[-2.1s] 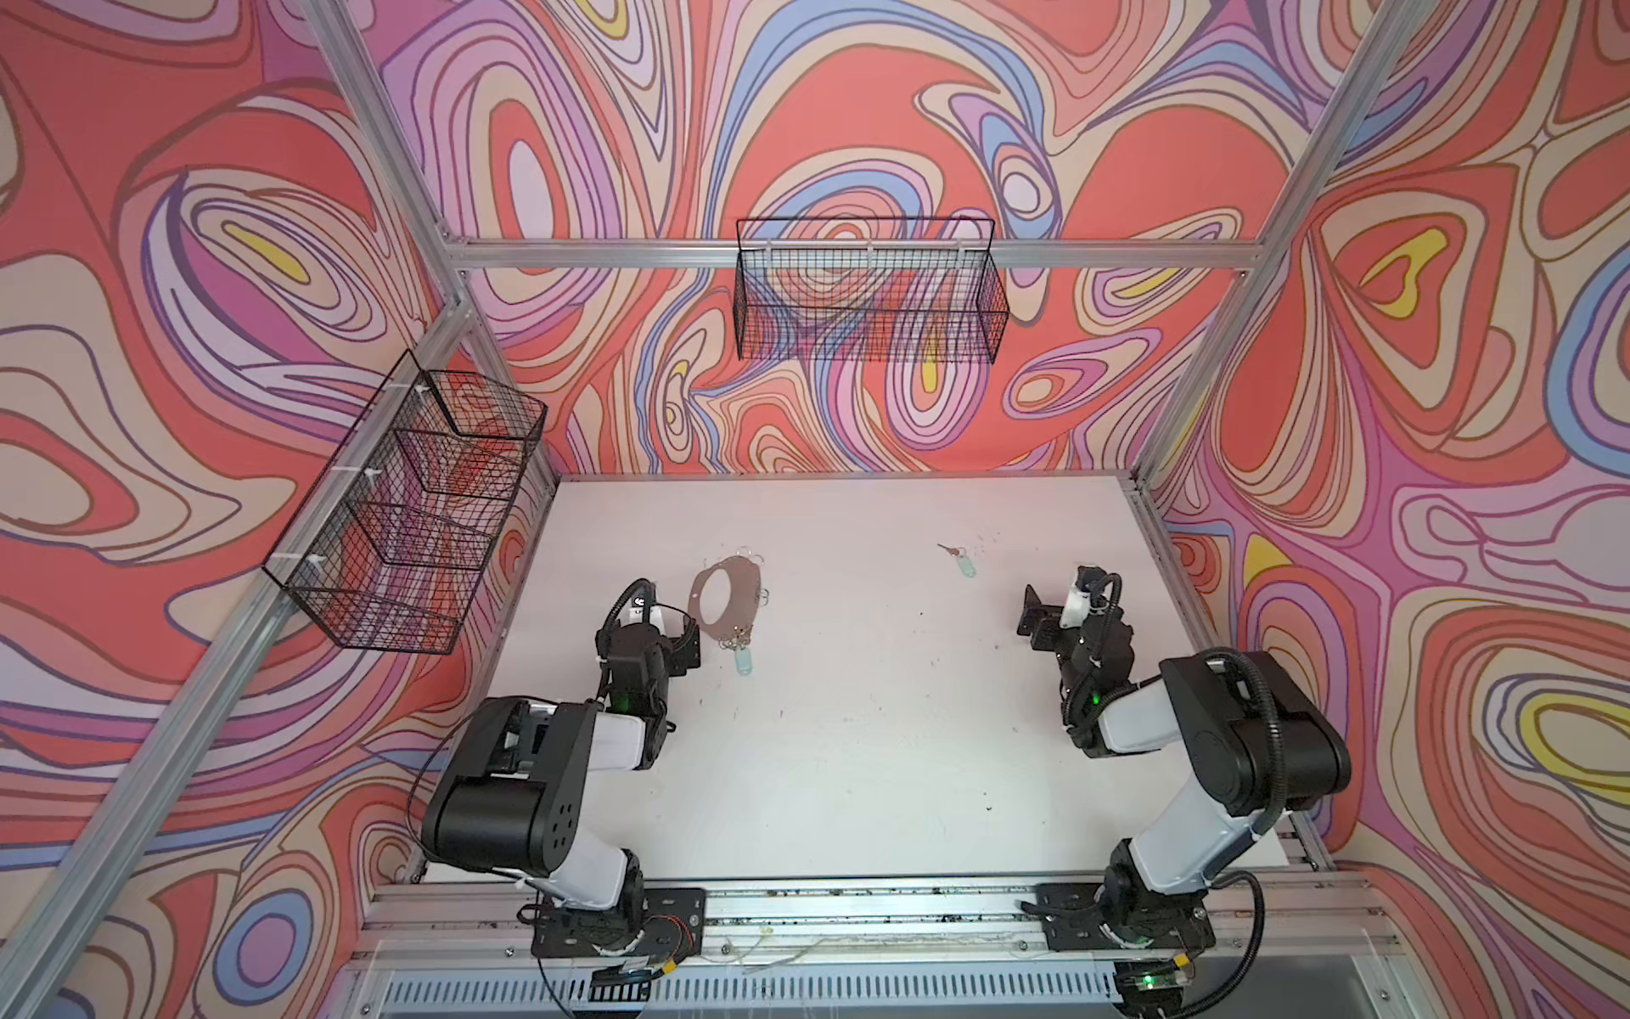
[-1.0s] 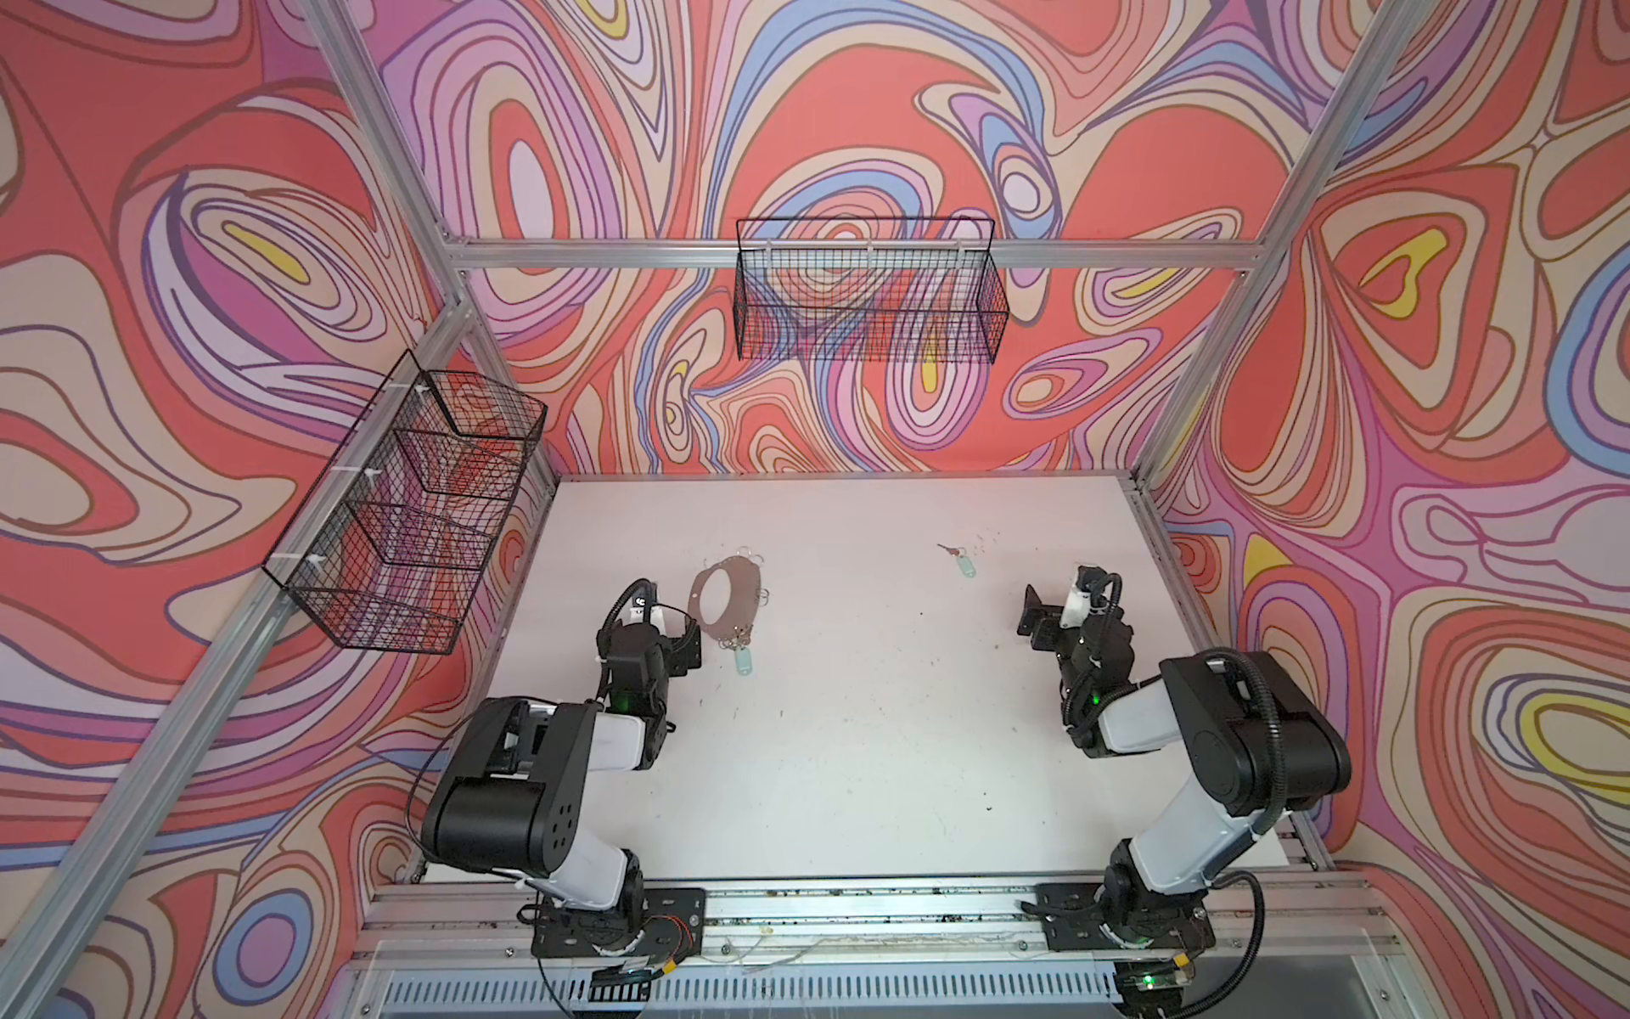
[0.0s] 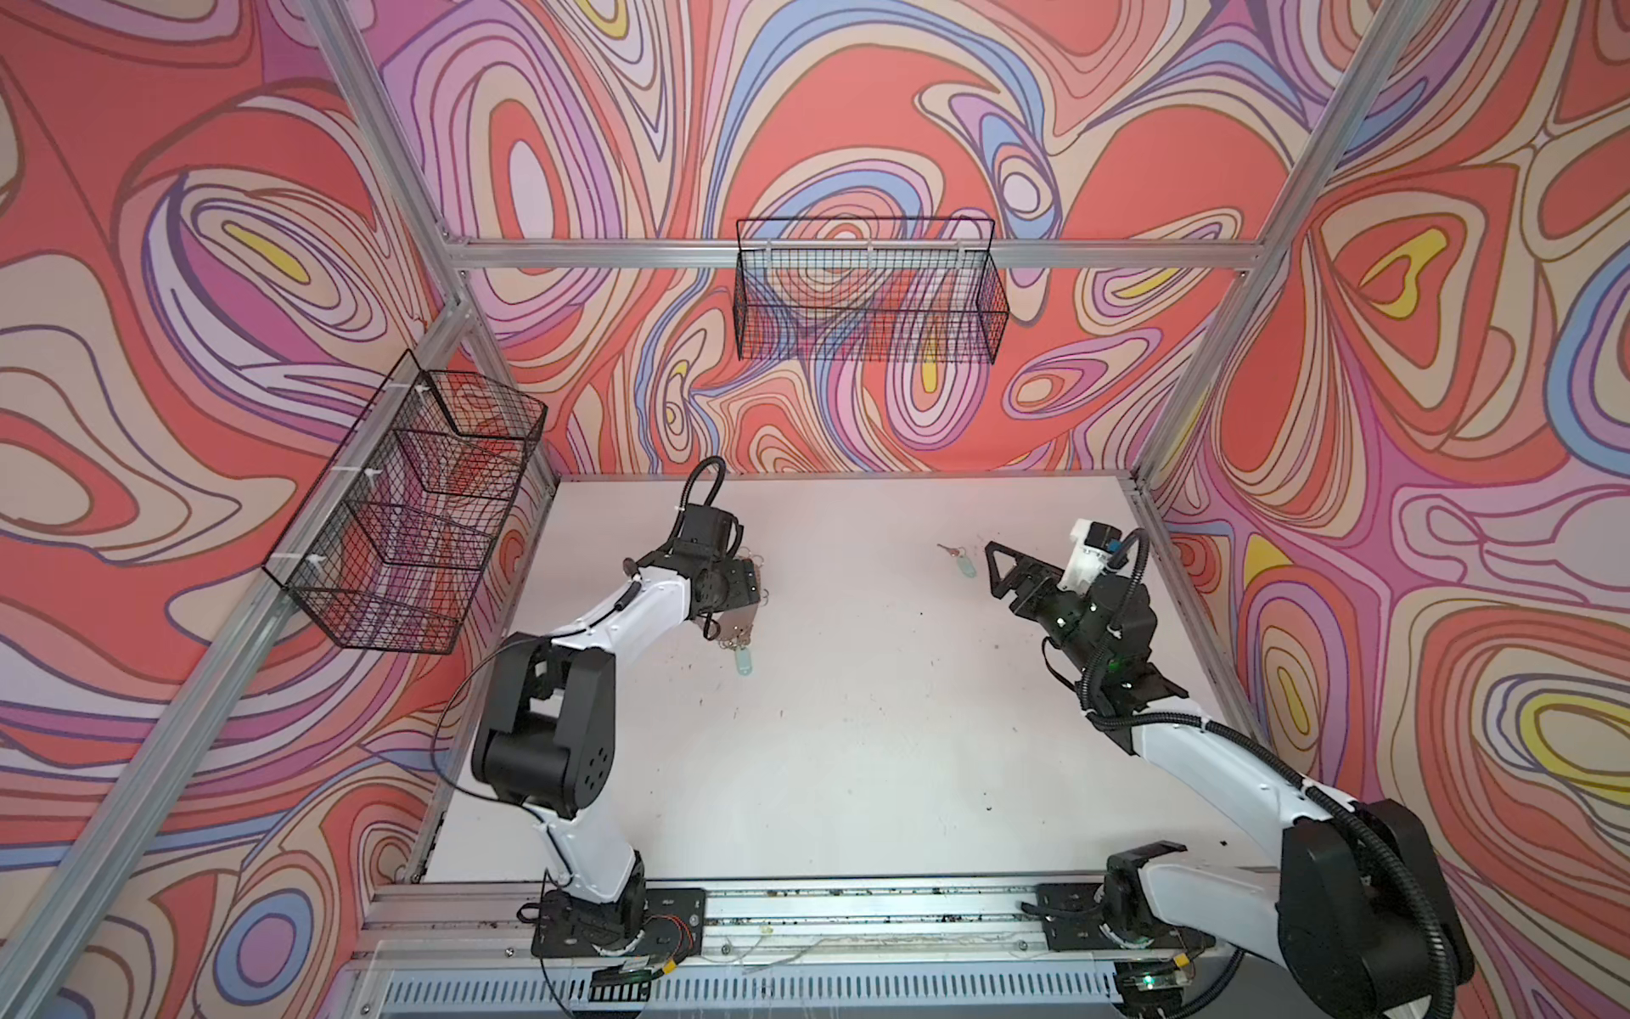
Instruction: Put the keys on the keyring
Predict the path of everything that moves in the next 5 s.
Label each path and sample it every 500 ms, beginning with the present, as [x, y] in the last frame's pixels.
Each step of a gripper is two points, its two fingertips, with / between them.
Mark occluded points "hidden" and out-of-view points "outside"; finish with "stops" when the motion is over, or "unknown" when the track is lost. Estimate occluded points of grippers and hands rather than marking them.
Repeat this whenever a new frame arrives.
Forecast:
metal keyring plate with keys: [728, 601] [732, 605] [755, 630] [792, 673] stops
robot's left gripper: [698, 597]/[747, 586] [728, 593]/[772, 585] [765, 633]/[809, 624] [789, 671]/[836, 665] [817, 644]/[829, 645] [818, 650]/[833, 655] [831, 660]/[839, 662] [810, 660]/[825, 664] [793, 676]/[809, 677] stops
robot's right gripper: [990, 544]/[1029, 561] [964, 557]/[1004, 569] [949, 566]/[989, 575] [921, 578]/[962, 579] [920, 598]/[961, 596] [922, 602]/[962, 599] [922, 600]/[962, 598] [911, 614]/[935, 612] [842, 639]/[854, 638] [838, 663]/[847, 660] [832, 664]/[839, 661]

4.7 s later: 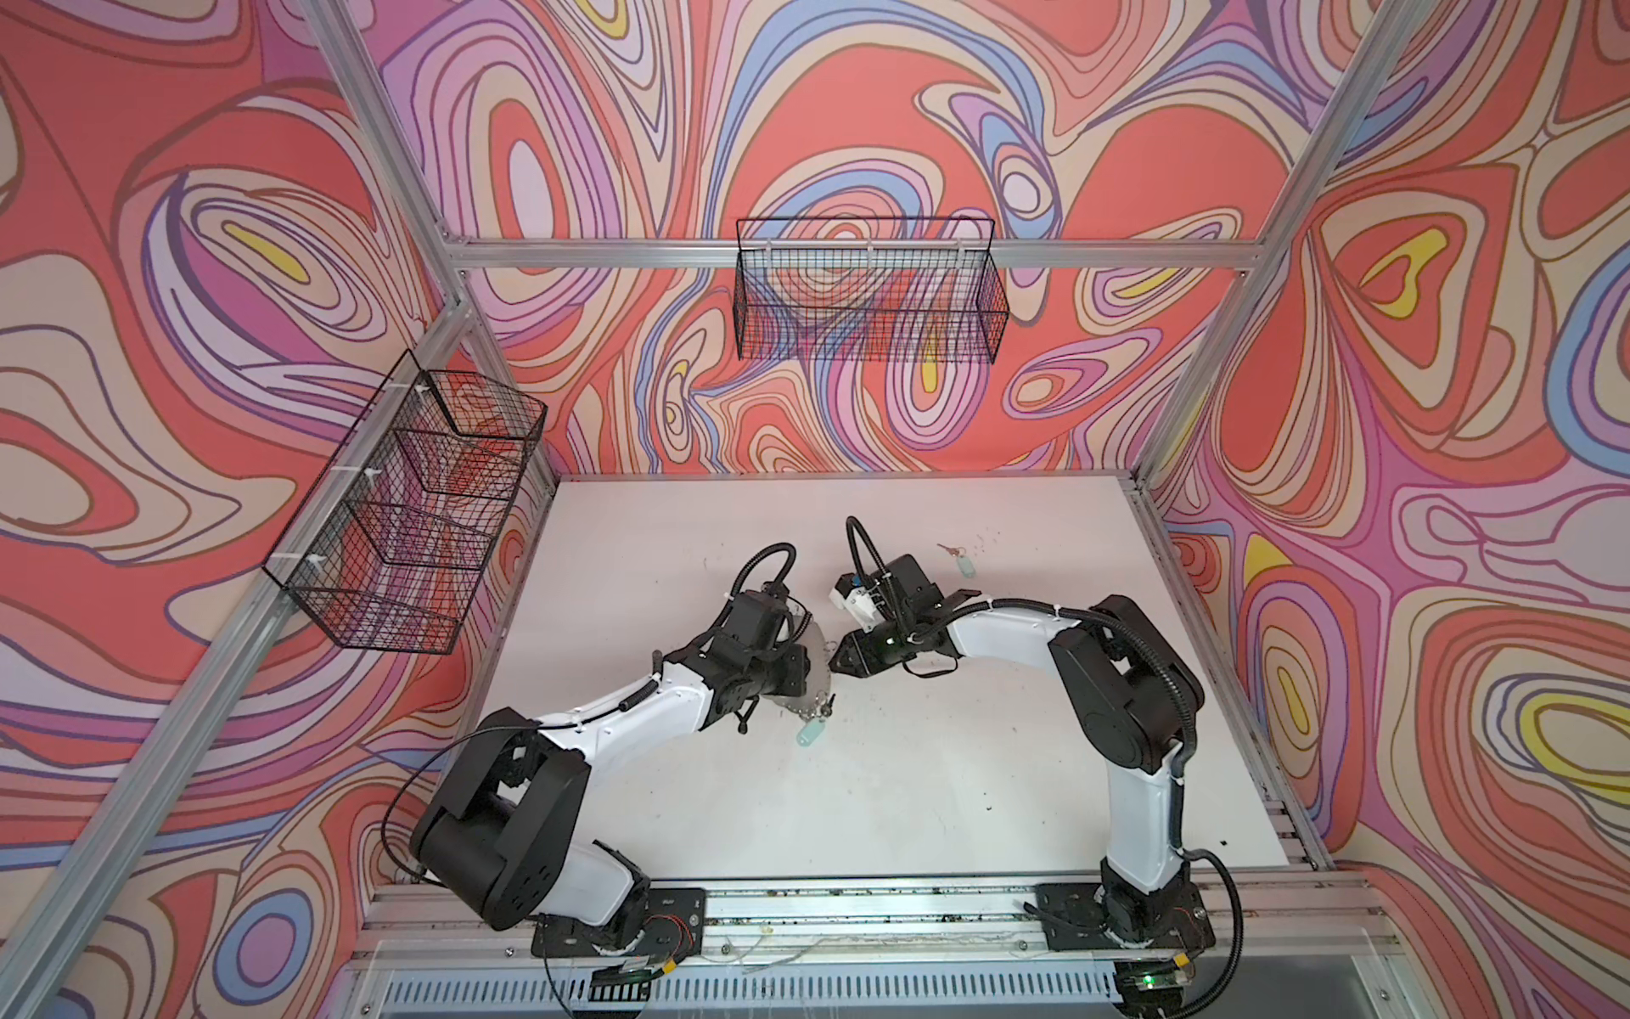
metal keyring plate with keys: [797, 673] [797, 673] [797, 673] [800, 670] [810, 666] [818, 619] [830, 573] [842, 570] [848, 577] [854, 584] [850, 619]
robot's left gripper: [793, 665]/[809, 666] [793, 663]/[810, 664] [793, 664]/[810, 665] [795, 659]/[811, 659] [792, 639]/[809, 639] [788, 618]/[806, 618] [817, 549]/[830, 554] [838, 539]/[847, 544] [851, 542]/[857, 546] [849, 543]/[849, 544] [807, 563]/[818, 568]
robot's right gripper: [832, 666]/[841, 663] [833, 663]/[840, 660] [834, 661]/[837, 660] [835, 664]/[835, 664] [837, 651]/[838, 651] [846, 602]/[846, 602] [864, 547]/[864, 547] [870, 539]/[870, 539] [864, 549]/[864, 549] [864, 548]/[864, 547] [851, 587]/[851, 587]

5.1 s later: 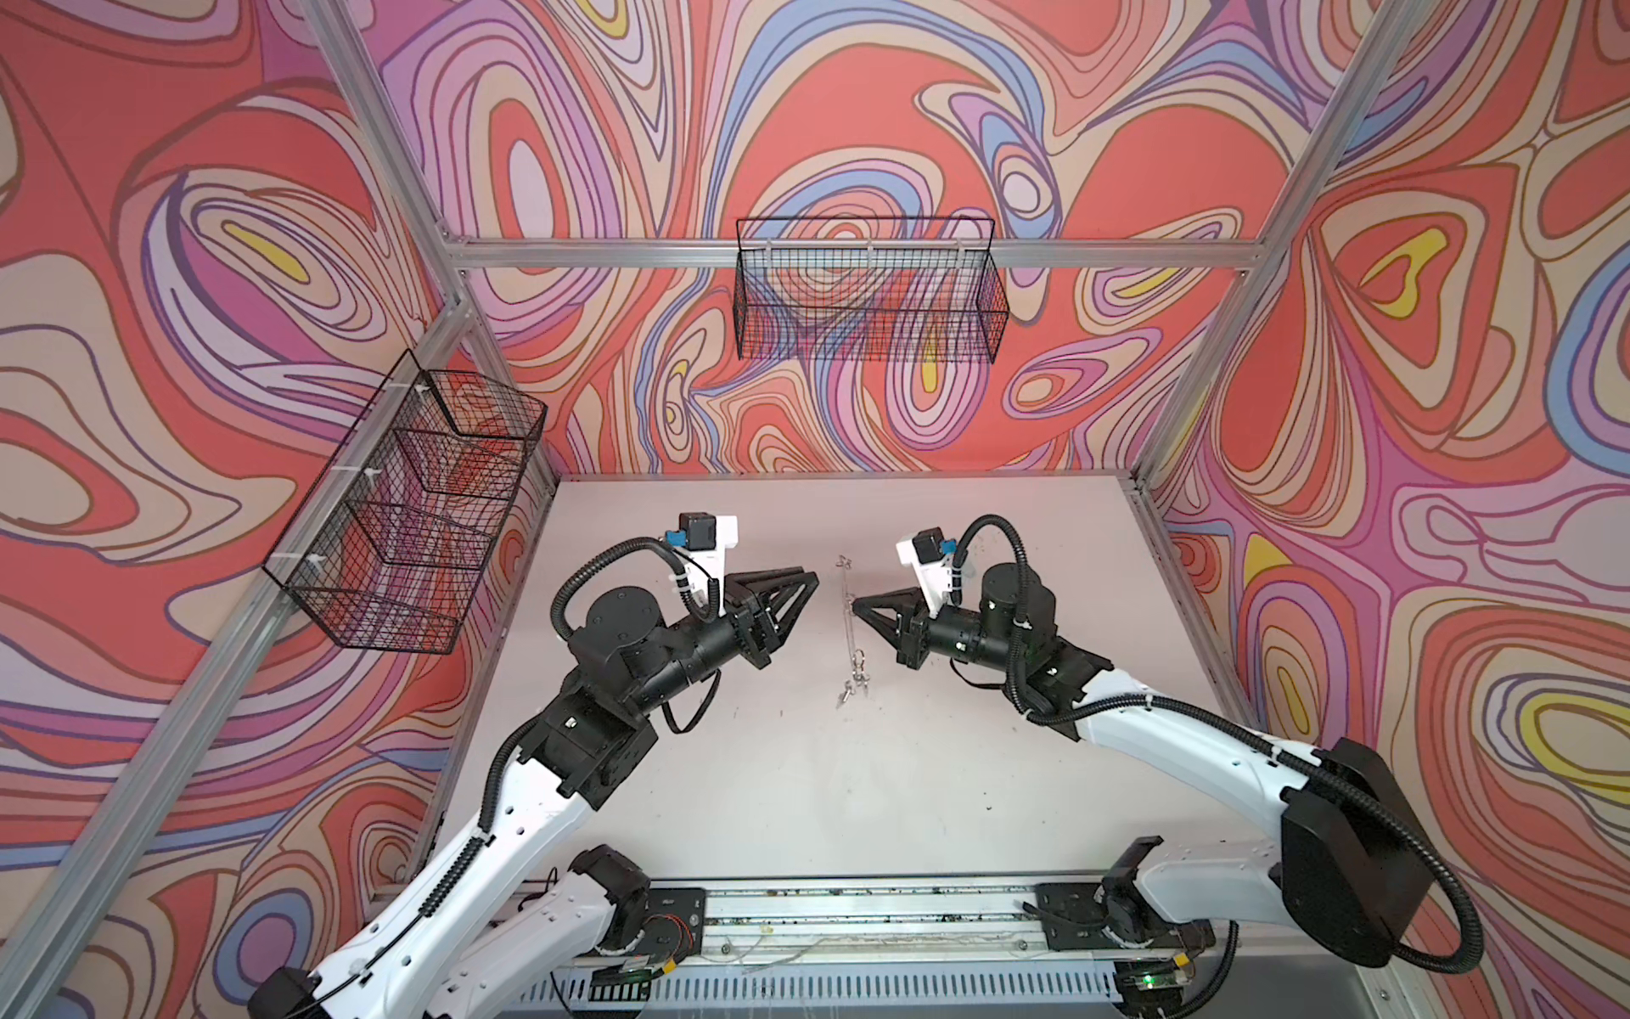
metal keyring plate with keys: [848, 627] [854, 663] [865, 678] [879, 672] [862, 692] [801, 747] [764, 764] [764, 764] [764, 764] [764, 764] [803, 732]
robot's left gripper: [803, 573]/[815, 578] [799, 619]/[815, 623] [800, 620]/[817, 623] [801, 620]/[817, 623] [818, 613]/[833, 619] [807, 588]/[823, 594] [743, 615]/[763, 614] [727, 625]/[747, 623] stops
robot's right gripper: [854, 605]/[854, 605] [867, 654]/[867, 654] [884, 666]/[884, 666] [894, 635]/[894, 635] [886, 621]/[886, 621] [855, 591]/[855, 591] [820, 695]/[825, 690] [764, 722]/[765, 721] [835, 682]/[836, 682] [778, 727]/[778, 726] [793, 722]/[793, 722]

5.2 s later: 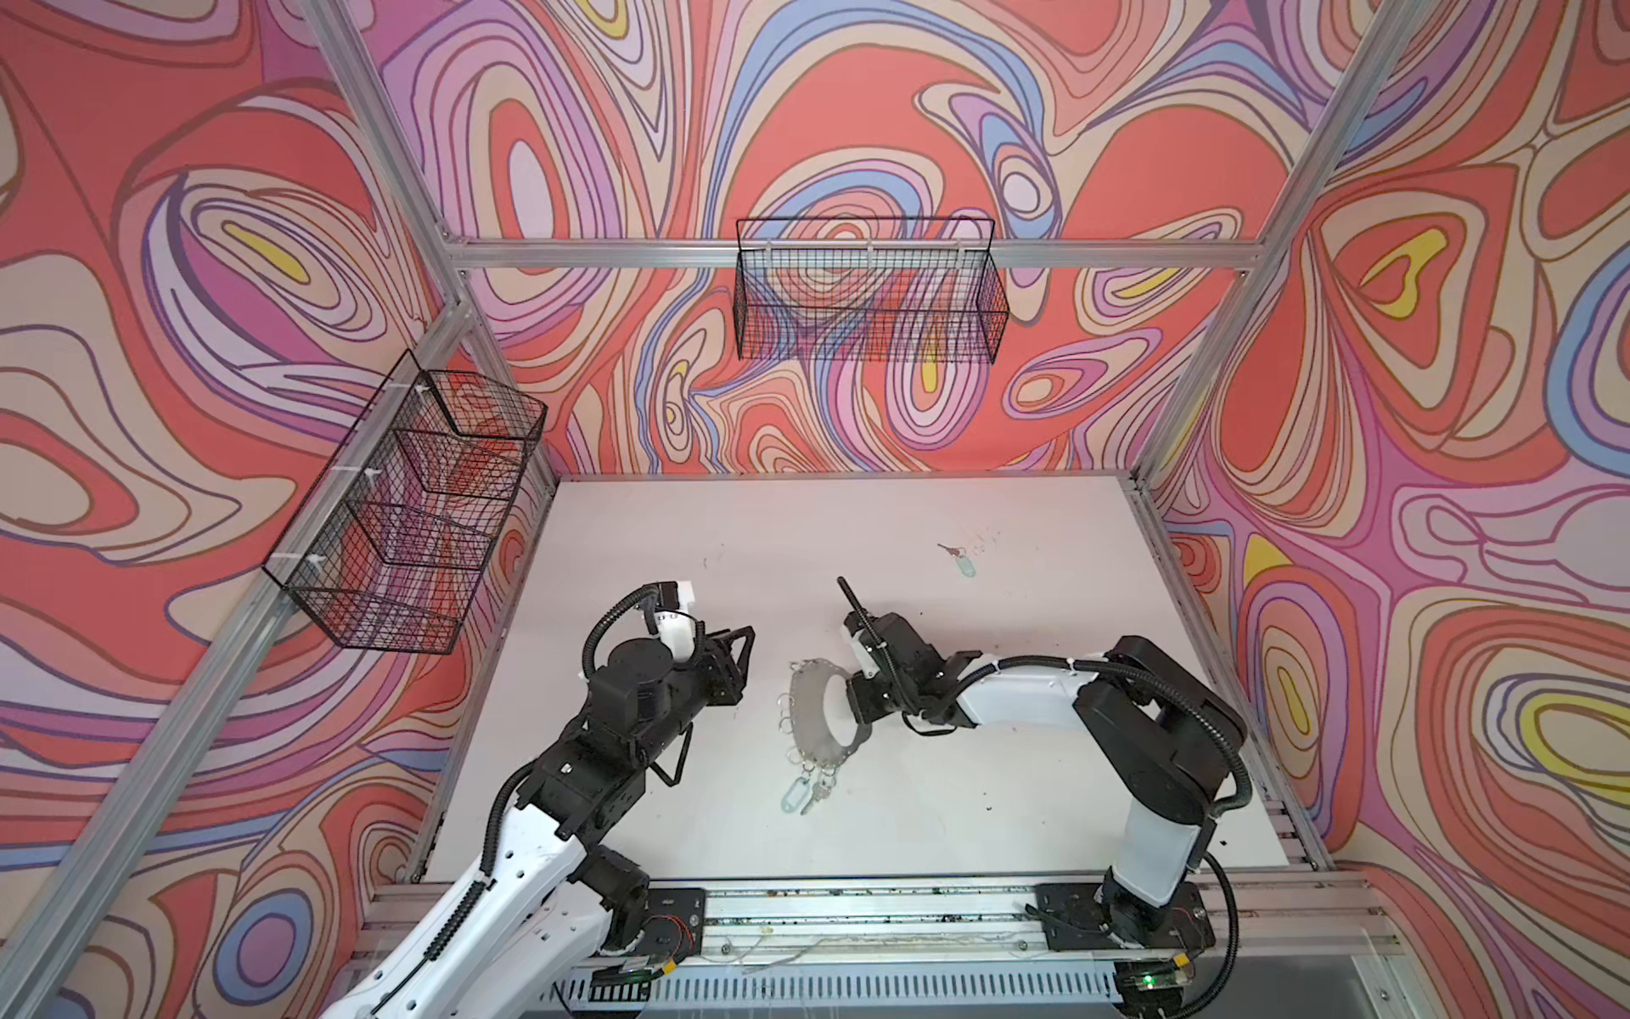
metal keyring plate with keys: [825, 713] [860, 707] [871, 711] stops
robot's left gripper: [730, 632]/[750, 630] [740, 635]/[760, 634] [731, 635]/[751, 634] [732, 637]/[752, 636] [732, 637]/[752, 636] [731, 637]/[751, 636] [731, 636]/[751, 636] [731, 636]/[751, 636] [759, 684]/[778, 681] [821, 706]/[833, 704] [826, 714]/[838, 712]
robot's right gripper: [849, 694]/[850, 694] [862, 671]/[874, 664] [828, 688]/[843, 676] [817, 696]/[832, 683] [819, 702]/[830, 692] [823, 707]/[832, 697] [826, 704]/[832, 698] [830, 707]/[839, 699] [868, 706]/[878, 699] [888, 711]/[899, 705] [887, 710]/[897, 704]

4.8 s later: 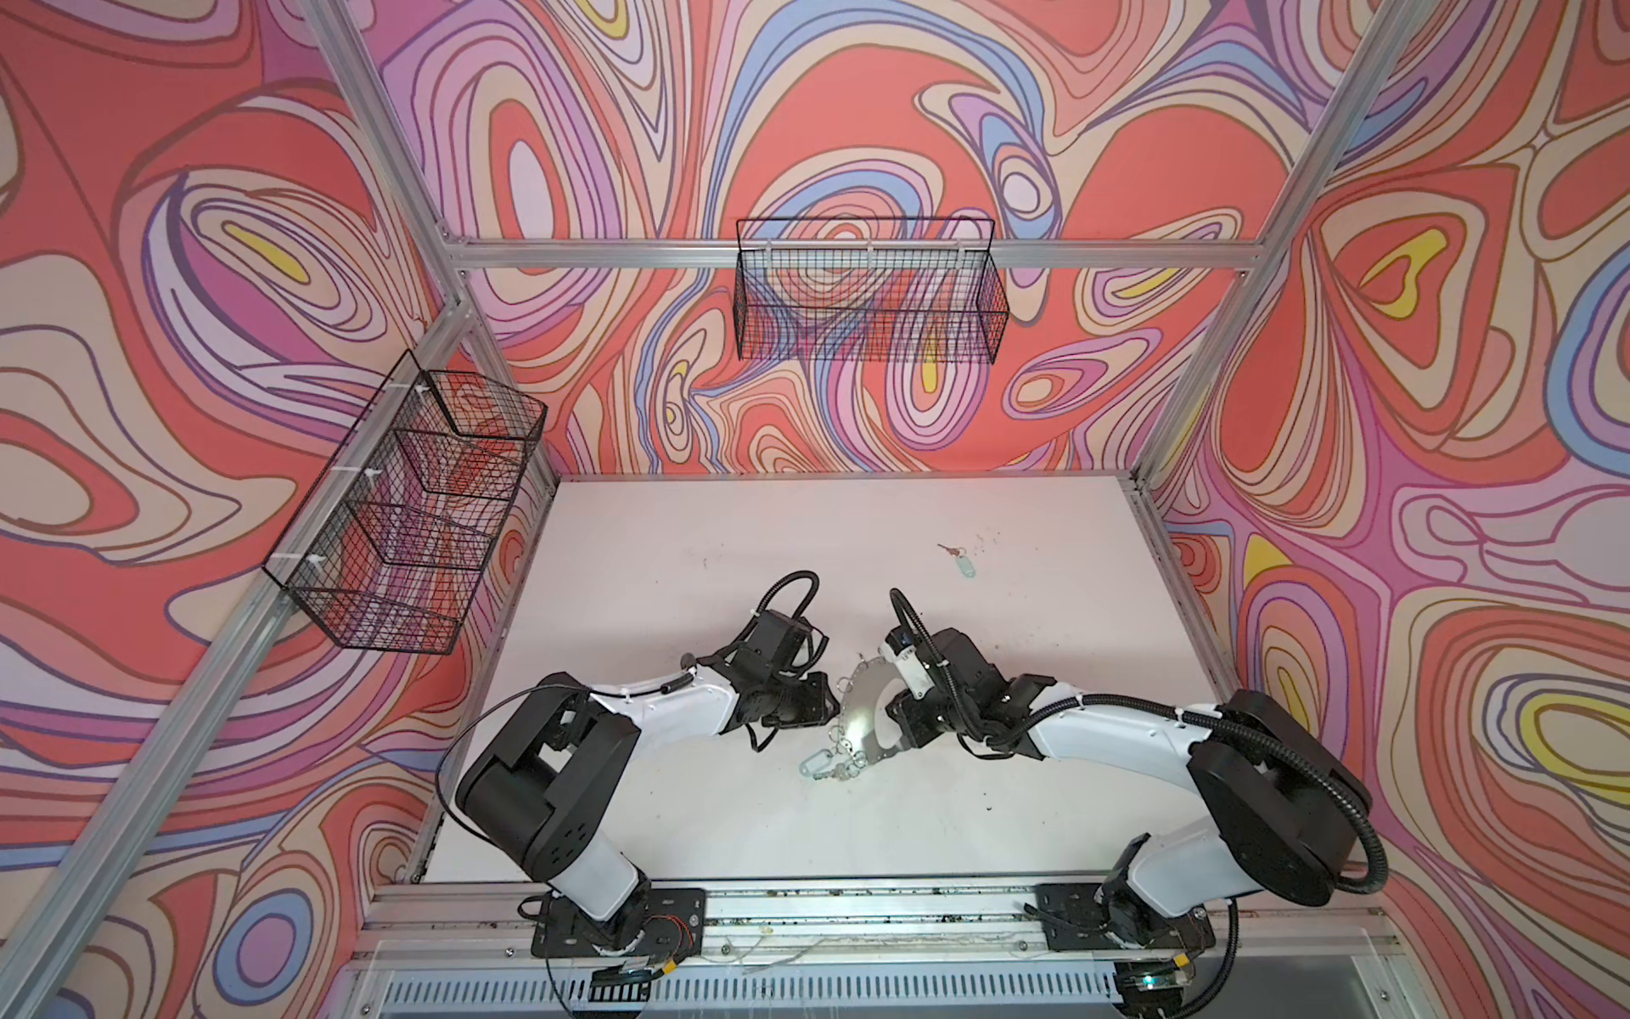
metal keyring plate with keys: [874, 711] [874, 711] [866, 688] [853, 667] [858, 647] [851, 624] [853, 614] [855, 606] [860, 602] [868, 608] [870, 614]
robot's left gripper: [826, 710]/[838, 709] [834, 710]/[841, 709] [836, 694]/[837, 694] [849, 637]/[850, 637] [853, 613]/[854, 613] [860, 592]/[861, 593] stops
robot's right gripper: [888, 711]/[898, 705] [887, 710]/[897, 704] [887, 710]/[896, 704] [891, 659]/[903, 652] [892, 615]/[904, 605] [858, 642]/[866, 630] [887, 613]/[895, 602] [858, 619]/[865, 607] [857, 618]/[865, 606] [884, 596]/[892, 584] [874, 579]/[880, 570]

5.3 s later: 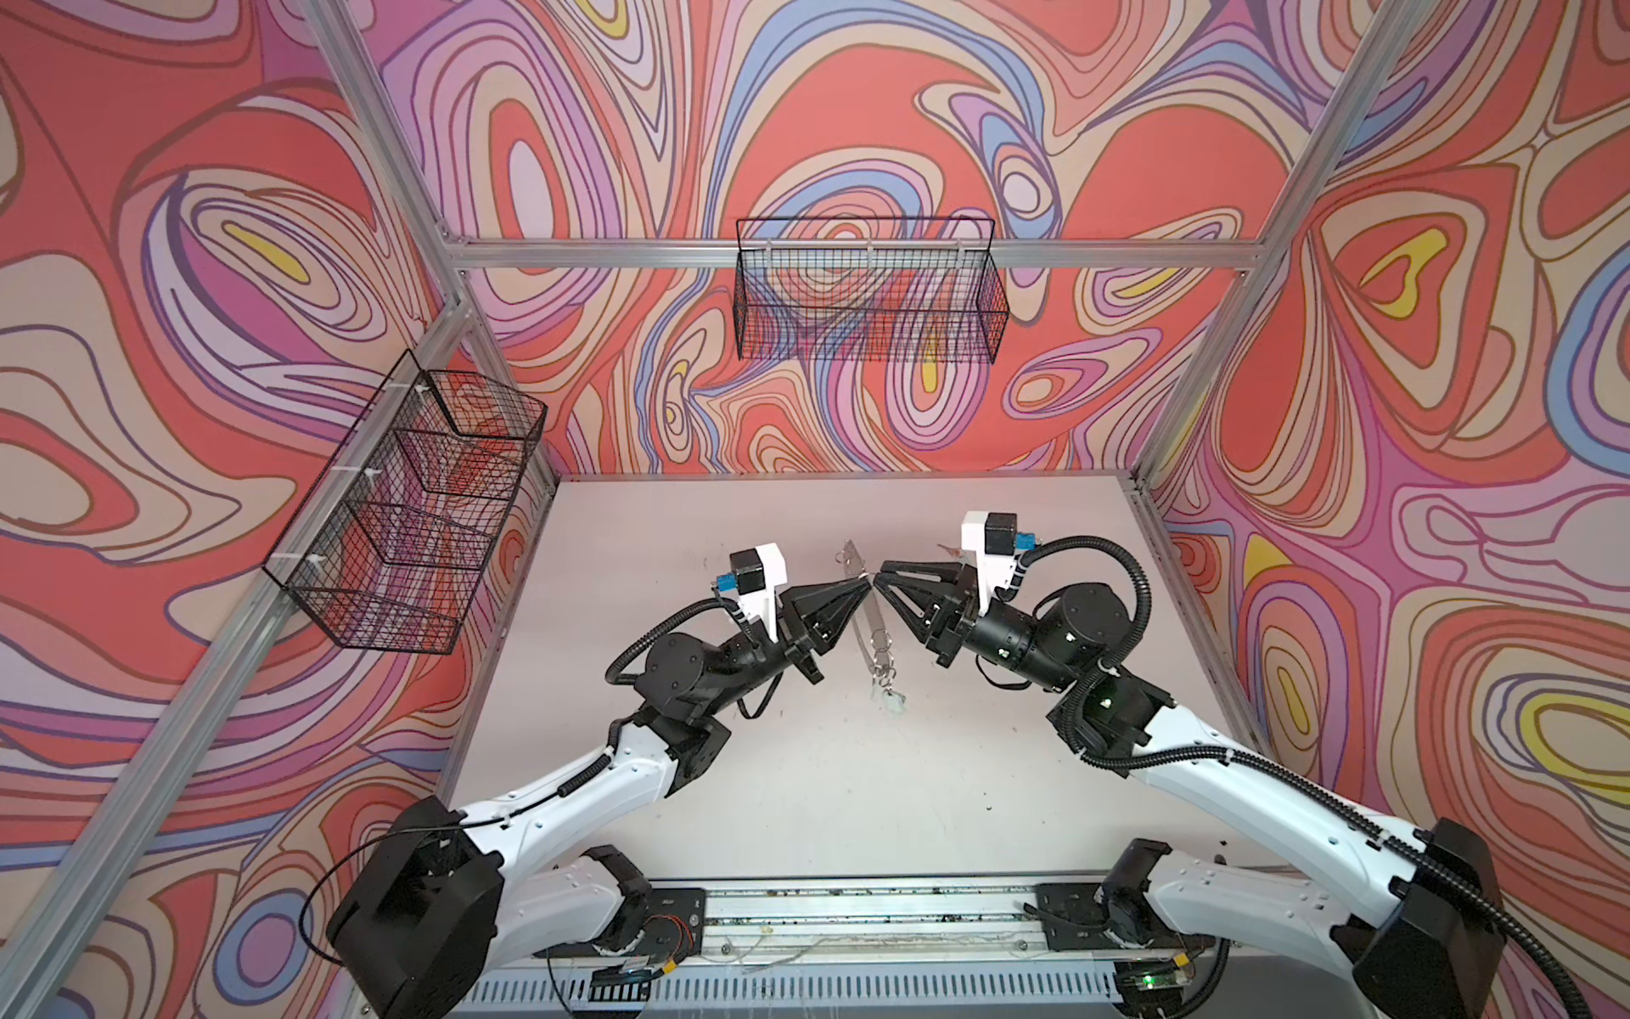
robot's right gripper: [876, 577]/[882, 567] [874, 580]/[877, 574] [888, 585]/[890, 578] [883, 590]/[883, 587] [884, 591]/[884, 590] [883, 597]/[883, 597] [881, 601]/[881, 601] [881, 604]/[881, 604] [879, 603]/[879, 603] [881, 598]/[881, 598] [907, 595]/[915, 579]

